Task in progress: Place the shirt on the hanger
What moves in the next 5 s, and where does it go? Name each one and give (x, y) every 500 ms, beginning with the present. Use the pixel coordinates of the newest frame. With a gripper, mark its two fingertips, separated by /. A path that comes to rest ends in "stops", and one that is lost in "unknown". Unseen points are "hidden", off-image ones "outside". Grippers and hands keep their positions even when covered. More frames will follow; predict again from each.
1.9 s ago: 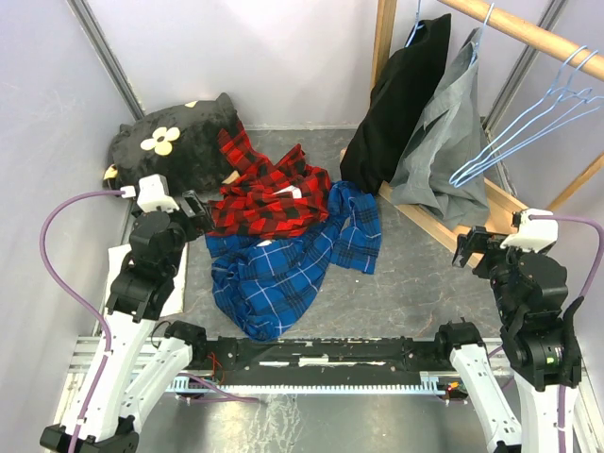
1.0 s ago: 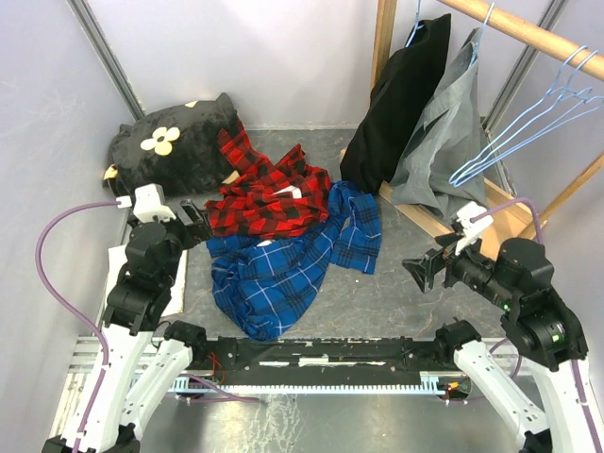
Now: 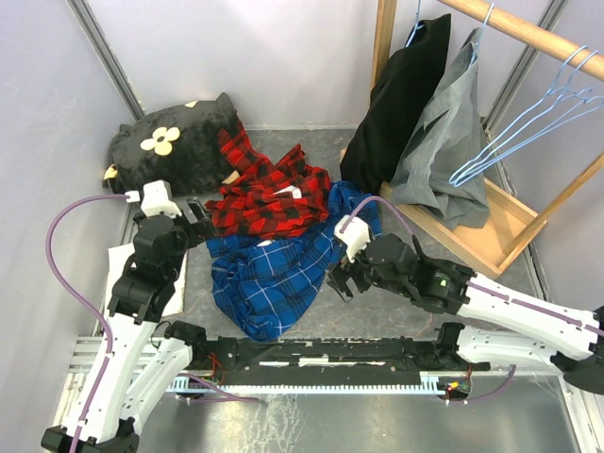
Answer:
red plaid shirt: (269, 193) (269, 193) (269, 193) (269, 193) (270, 195) (269, 186) (319, 201) (379, 228) (394, 254) (439, 255) (409, 260)
blue plaid shirt: (288, 259) (288, 259) (288, 259) (288, 259) (288, 259) (288, 257) (285, 255) (281, 254) (281, 254) (283, 254) (266, 238)
left gripper: (214, 226)/(193, 197) (216, 227)/(196, 198) (221, 228)/(206, 199) (223, 229)/(208, 201) (222, 229)/(206, 201) (221, 230)/(204, 202) (227, 229)/(211, 201) (239, 230)/(226, 199) (282, 257)/(284, 224) (291, 265)/(301, 237) (246, 226)/(248, 214)
right gripper: (347, 301)/(327, 279) (330, 288)/(319, 258) (306, 278)/(294, 249) (285, 242)/(262, 212) (278, 223)/(255, 202) (277, 166)/(269, 158) (359, 170)/(355, 165) (458, 202)/(456, 196) (481, 239)/(480, 233) (523, 234)/(523, 226) (470, 230)/(469, 223)

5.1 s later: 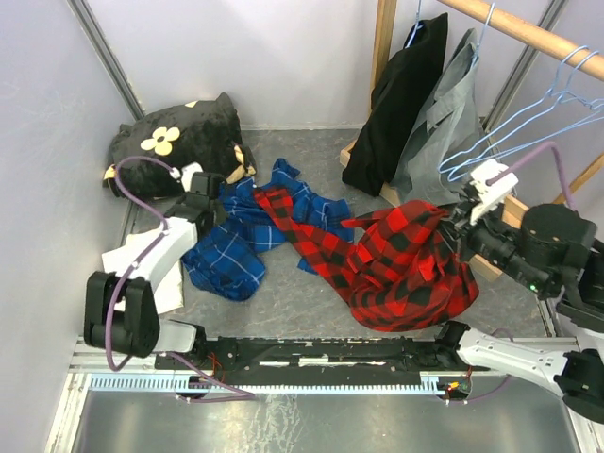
red plaid shirt: (392, 262) (351, 244) (327, 244) (327, 253) (327, 253) (327, 253) (327, 253) (325, 242) (323, 245) (323, 257) (323, 257)
blue plaid shirt: (259, 232) (243, 234) (234, 236) stops
left gripper: (226, 210)/(225, 203) (211, 192)/(192, 171) (204, 179)/(174, 151) (214, 152)/(165, 135) (207, 134)/(137, 121) (199, 132)/(126, 122) (195, 131)/(121, 123) (197, 138)/(126, 128) (212, 166)/(156, 147) (229, 197)/(192, 169) (228, 201)/(192, 173)
right gripper: (443, 229)/(442, 223) (377, 202)/(374, 196) (334, 227)/(321, 197) (325, 255)/(309, 218) (302, 232)/(290, 198) (301, 228)/(286, 200) (304, 234)/(296, 222) (303, 188)/(298, 182) (337, 216)/(330, 197) (383, 280)/(372, 243) (369, 266)/(360, 226)

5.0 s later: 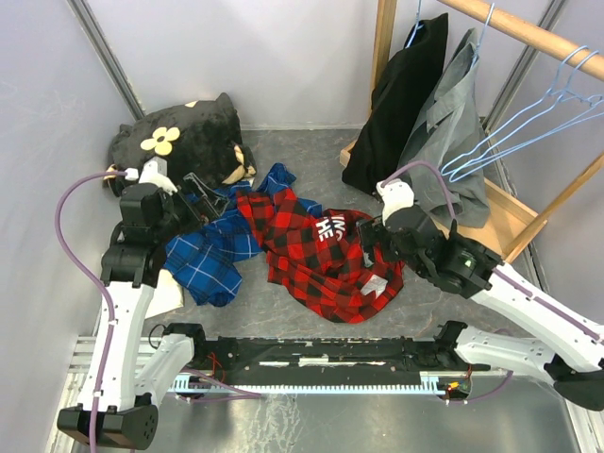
red plaid shirt: (323, 257) (323, 257) (323, 257) (323, 257) (333, 249) (330, 191) (316, 237) (300, 255) stops
left gripper: (227, 201)/(192, 174) (236, 214)/(204, 186) (236, 216)/(206, 188) (236, 218)/(208, 191) (233, 217)/(206, 190) (228, 209)/(199, 182) (224, 213)/(197, 186) (230, 219)/(204, 192) stops
right gripper: (368, 265)/(359, 225) (353, 260)/(346, 222) (361, 263)/(355, 241) (369, 266)/(364, 260) (368, 194)/(364, 188) (360, 99)/(355, 92) (293, 207)/(285, 195) (335, 243)/(314, 206) (325, 252)/(297, 221) (327, 233)/(296, 207) (324, 240)/(299, 224)

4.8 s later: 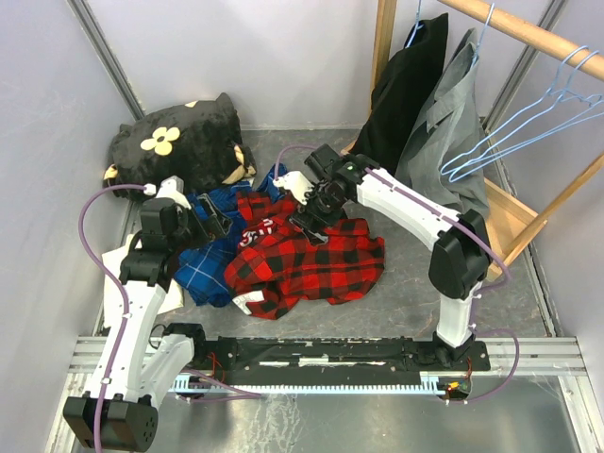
red plaid shirt: (300, 255) (300, 255) (292, 235) (301, 200) (319, 160) (326, 165) (320, 194) (315, 214) stops
left gripper: (231, 222)/(205, 194) (231, 225)/(206, 197) (231, 224)/(206, 196) (229, 219)/(201, 196) (226, 213)/(195, 196) (226, 213)/(194, 196) (226, 214)/(195, 196) (230, 216)/(199, 196) (242, 220)/(211, 196) stops
right gripper: (325, 242)/(293, 221) (322, 235)/(314, 232) (298, 184)/(293, 179) (318, 127)/(313, 122) (364, 63)/(361, 57) (328, 66)/(325, 59) (319, 129)/(309, 103) (315, 184)/(297, 148) (320, 218)/(289, 191) (288, 209)/(275, 201) (284, 179)/(278, 175)

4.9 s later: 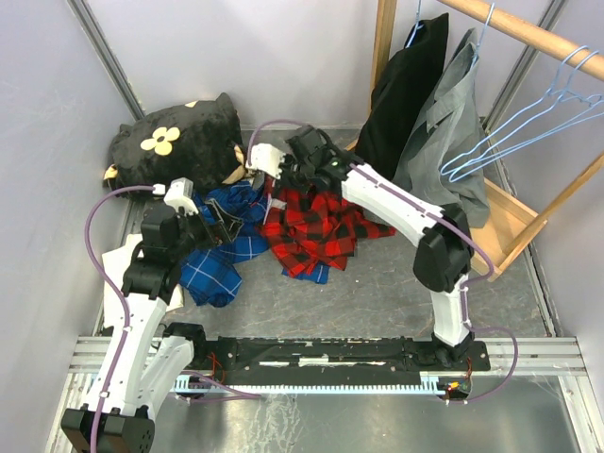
red plaid shirt: (315, 219) (317, 189) (320, 187) (304, 205) (297, 213) (297, 213) (297, 213) (299, 214) (306, 210) (326, 196) (348, 217)
left gripper: (243, 222)/(211, 198) (253, 204)/(214, 186) (254, 195)/(215, 179) (241, 209)/(211, 191) (238, 220)/(214, 199) (238, 221)/(214, 199) (238, 221)/(214, 199) (238, 221)/(214, 199) (239, 221)/(214, 199) (238, 221)/(213, 199) (232, 222)/(208, 201)
right gripper: (281, 187)/(276, 183) (307, 117)/(302, 112) (312, 109)/(307, 102) (307, 166)/(290, 143) (322, 215)/(299, 182) (329, 215)/(311, 181) (328, 223)/(319, 188) (309, 218)/(306, 200) (318, 172)/(314, 167) (357, 107)/(353, 101) (310, 108)/(305, 101)

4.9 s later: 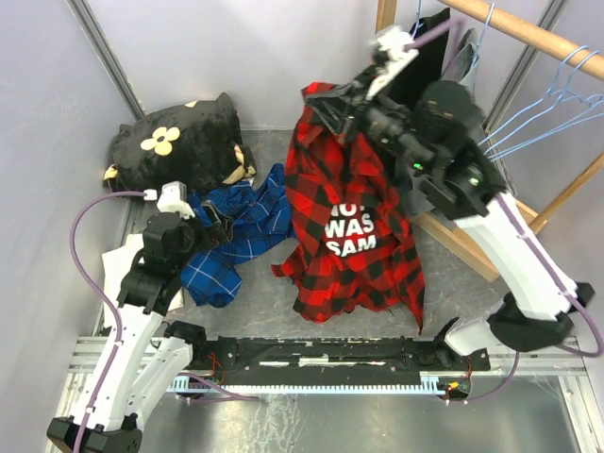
red plaid shirt: (349, 215) (339, 232) (330, 249) (326, 257) (326, 257) (326, 257) (324, 256) (323, 253) (323, 251) stops
left gripper: (232, 222)/(208, 201) (234, 221)/(209, 201) (235, 221)/(211, 201) (237, 221)/(213, 201) (239, 222)/(214, 202) (238, 222)/(213, 203) (238, 218)/(212, 199) (264, 211)/(240, 193) (285, 218)/(275, 190) (276, 202)/(272, 188) (274, 195)/(269, 190)
right gripper: (311, 103)/(306, 97) (306, 150)/(295, 134) (301, 198)/(285, 171) (318, 238)/(296, 213) (332, 261)/(312, 247) (311, 250)/(301, 243) (285, 219)/(280, 215) (276, 185)/(272, 180) (292, 183)/(287, 179) (304, 187)/(299, 183) (312, 189)/(307, 185)

